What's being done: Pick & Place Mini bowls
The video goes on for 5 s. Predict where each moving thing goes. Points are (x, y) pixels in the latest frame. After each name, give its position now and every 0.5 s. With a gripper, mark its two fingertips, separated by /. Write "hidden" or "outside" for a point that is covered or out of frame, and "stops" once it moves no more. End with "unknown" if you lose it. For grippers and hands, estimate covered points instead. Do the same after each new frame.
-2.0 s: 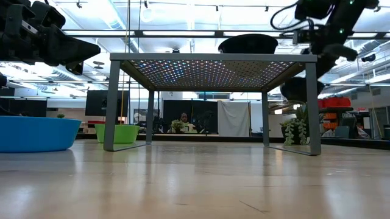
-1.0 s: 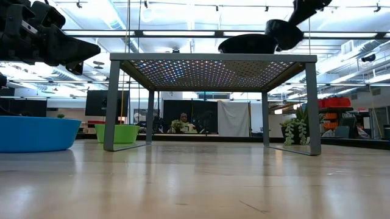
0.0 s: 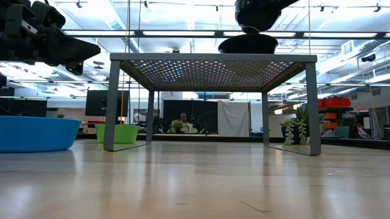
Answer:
black mini bowl: (258, 14) (254, 13) (250, 12) (247, 15) (246, 21) (246, 26) (245, 31) (246, 36) (248, 41) stops
robot's right gripper: (271, 12)/(271, 12) (275, 7)/(275, 7) (272, 6)/(272, 6) (273, 10)/(273, 10) (271, 16)/(271, 16) (269, 22)/(269, 22) (268, 28)/(268, 28) (270, 35)/(270, 35) (272, 40)/(272, 40) (269, 39)/(268, 39) (271, 36)/(263, 35)

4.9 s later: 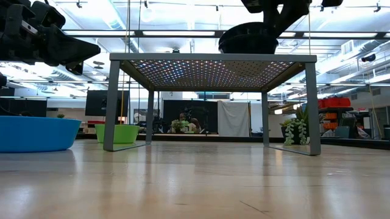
robot's right gripper: (272, 39)/(264, 38) (272, 24)/(261, 23) outside/(253, 2) (250, 5)/(250, 5) (253, 14)/(253, 14) (256, 22)/(256, 22) (257, 25)/(257, 25) (258, 26)/(258, 26) (253, 17)/(253, 17) (255, 21)/(255, 21) (257, 23)/(257, 23)

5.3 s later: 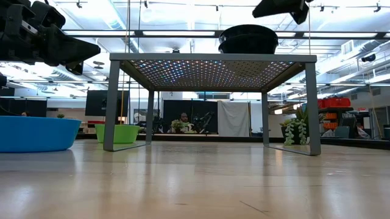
robot's right gripper: (252, 14)/(252, 14) (234, 6)/(234, 6) (220, 10)/(220, 10) (214, 25)/(214, 25) (216, 31)/(216, 31) (217, 33)/(217, 33) (217, 30)/(217, 30) outside outside outside outside

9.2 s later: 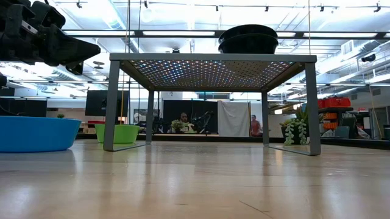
black mini bowl: hidden hidden hidden hidden hidden (250, 8) (250, 16) (250, 29) (250, 37) (250, 39) (249, 40)
robot's right gripper: outside outside outside outside outside (264, 3)/(264, 3) (264, 22)/(264, 22) (260, 32)/(260, 32) (264, 39)/(264, 39) (263, 38)/(263, 38) (261, 37)/(262, 38)

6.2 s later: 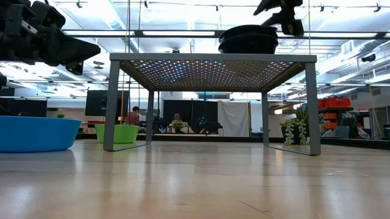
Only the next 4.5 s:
robot's right gripper: (254, 14)/(258, 27) outside outside outside outside outside outside outside (289, 8)/(289, 8) (306, 11)/(306, 11)

